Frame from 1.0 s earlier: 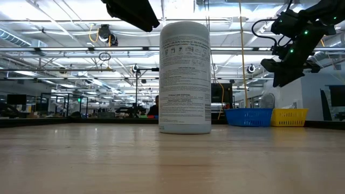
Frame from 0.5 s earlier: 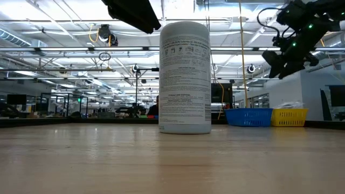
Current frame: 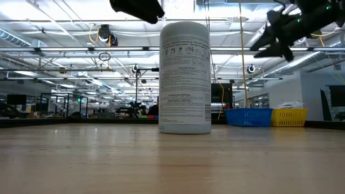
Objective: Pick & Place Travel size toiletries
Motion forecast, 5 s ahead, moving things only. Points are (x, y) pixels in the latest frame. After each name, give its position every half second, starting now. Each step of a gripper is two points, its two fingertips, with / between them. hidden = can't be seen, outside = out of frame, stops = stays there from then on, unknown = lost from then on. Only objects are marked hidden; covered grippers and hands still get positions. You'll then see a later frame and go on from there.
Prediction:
robot's left gripper: (157, 25)/(160, 17) (139, 0)/outside (121, 24)/(123, 16) (110, 47)/(113, 41) (103, 63)/(104, 59) (92, 72)/(94, 66) (88, 69)/(87, 61) stops
robot's right gripper: (253, 51)/(257, 57) (245, 14)/(243, 21) (250, 17)/(248, 20) (239, 43)/(238, 45) (249, 71)/(249, 72) (252, 61)/(252, 62) (259, 29)/(258, 31) (275, 22)/(273, 25) (275, 45)/(272, 48) stops

